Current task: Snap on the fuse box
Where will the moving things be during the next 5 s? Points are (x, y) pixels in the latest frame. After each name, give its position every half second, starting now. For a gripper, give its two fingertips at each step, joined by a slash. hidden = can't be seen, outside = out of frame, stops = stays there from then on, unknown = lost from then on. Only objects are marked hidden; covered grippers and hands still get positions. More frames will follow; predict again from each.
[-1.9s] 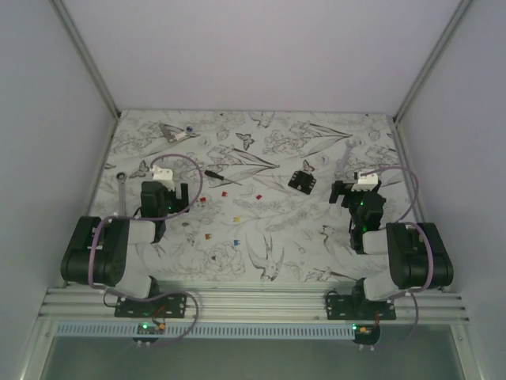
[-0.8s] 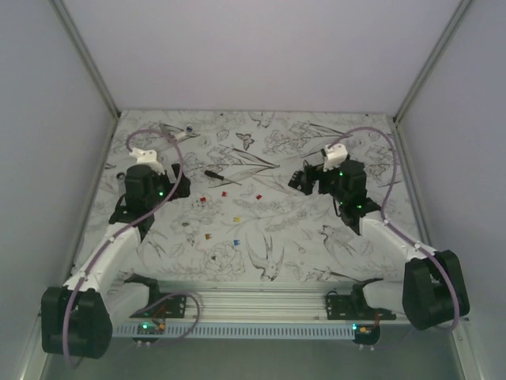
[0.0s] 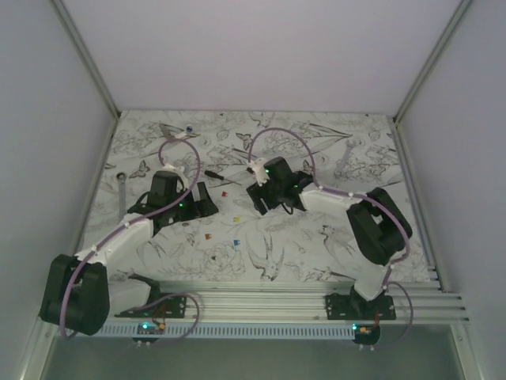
robot's left gripper: (195, 214)/(217, 209) (194, 212)/(216, 206) (194, 213)/(216, 207) (196, 212)/(217, 206) (203, 210)/(223, 202) (205, 212)/(225, 204) (203, 210)/(223, 202) (202, 210)/(223, 202) (202, 211)/(223, 203) (209, 212)/(227, 203) (225, 204)/(237, 196)
robot's right gripper: (256, 208)/(269, 196) (252, 200)/(261, 192) (255, 198)/(260, 194) (258, 199)/(260, 196) (260, 205)/(266, 199) (256, 212)/(269, 203) (256, 209)/(267, 204) (260, 208)/(268, 205) (260, 207)/(264, 205) (259, 206)/(262, 204) (249, 206)/(251, 204)

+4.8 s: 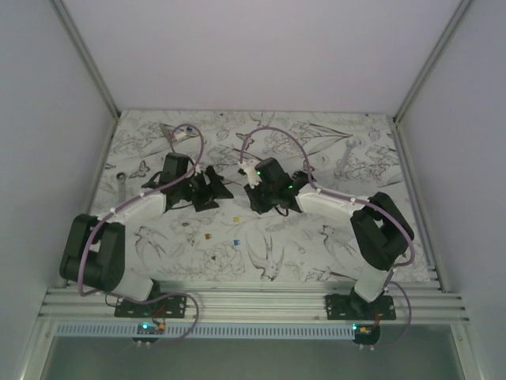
small red fuse: hidden hidden hidden hidden (236, 199) (233, 194) (234, 189) (234, 184) (235, 180) stops
robot's left gripper: (219, 206)/(233, 196) (236, 203)/(243, 198) (242, 202)/(244, 201) (243, 201)/(243, 200) (240, 197)/(240, 197) (228, 188)/(229, 188) (225, 180)/(225, 179) (229, 177)/(229, 177) stops
robot's right gripper: (252, 208)/(255, 205) (245, 205)/(247, 202) (243, 205)/(245, 202) (242, 204)/(243, 202) (238, 201)/(244, 194) (239, 188)/(246, 184) (232, 183)/(235, 182) (236, 180)/(238, 179) stops

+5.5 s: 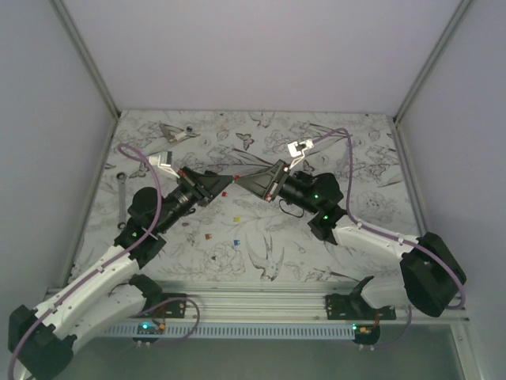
black fuse box: (302, 182) (302, 182) (302, 182) (302, 182) hidden (302, 182) (302, 182) (302, 182) (296, 188) (277, 211) (266, 230)
small red fuse: (236, 177) (237, 177) (237, 177) (252, 175) (275, 172) hidden hidden hidden hidden hidden hidden
robot's left gripper: (232, 176)/(232, 176) (232, 176)/(233, 176) (233, 177)/(233, 177) (232, 178)/(235, 175) (249, 185)/(261, 180) (277, 183)/(294, 188) (293, 186)/(303, 192) (300, 183)/(304, 185) (298, 187)/(300, 188) (270, 214)/(271, 215) (255, 227)/(261, 235)
robot's right gripper: (236, 180)/(237, 179) (237, 180)/(237, 179) (238, 180)/(238, 179) (251, 175)/(251, 175) (294, 172)/(294, 172) (319, 178)/(319, 178) (333, 180)/(333, 180) (334, 180)/(334, 180) (335, 181)/(335, 181) (319, 186)/(319, 186) (299, 198)/(299, 198)

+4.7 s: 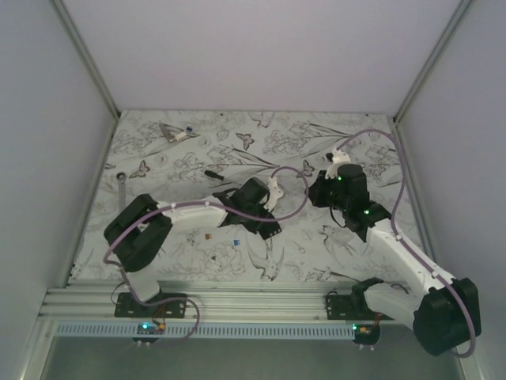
robot's left gripper: (261, 227)/(262, 228) (253, 223)/(262, 233) (247, 224)/(256, 225) (236, 229)/(249, 225) (238, 228)/(251, 223) (237, 228)/(254, 222) stops
robot's right gripper: (307, 191)/(307, 191) (290, 202)/(290, 202) (274, 213)/(274, 213) (270, 217)/(270, 217) stops

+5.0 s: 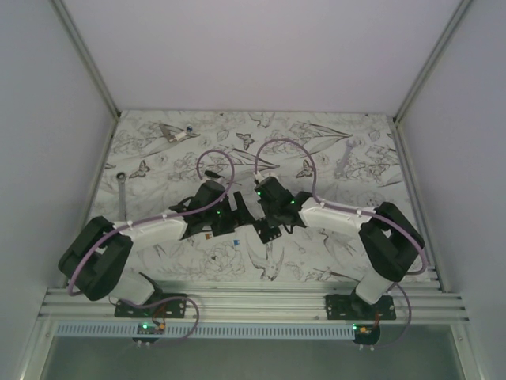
robot's left gripper: (234, 230)/(255, 221) (246, 231)/(257, 227) (255, 232)/(260, 229) (256, 227)/(261, 225) (258, 229)/(261, 228) stops

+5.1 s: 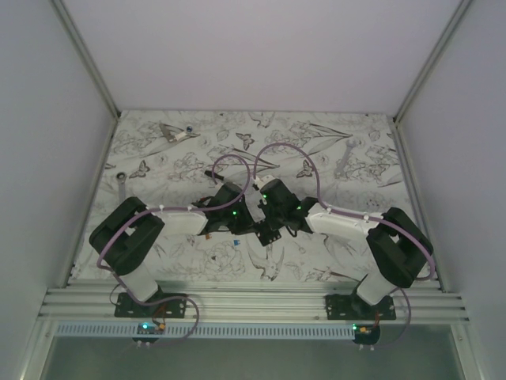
robot's left gripper: (257, 230)/(259, 229) (257, 230)/(259, 229) (257, 230)/(259, 229) (256, 229)/(258, 228) (255, 227)/(257, 226) (255, 226)/(256, 225) (254, 227)/(256, 226) (253, 226)/(255, 225) (252, 226)/(254, 225) (252, 225)/(254, 224) (239, 220)/(249, 216)
robot's right gripper: (271, 220)/(271, 220) (272, 221)/(272, 221) (271, 220)/(271, 220) (270, 219)/(270, 219) (271, 219)/(271, 219) (271, 220)/(271, 220) (271, 220)/(271, 220) (268, 220)/(268, 220) (268, 220)/(268, 220) (265, 220)/(269, 217) (271, 208)/(285, 200)

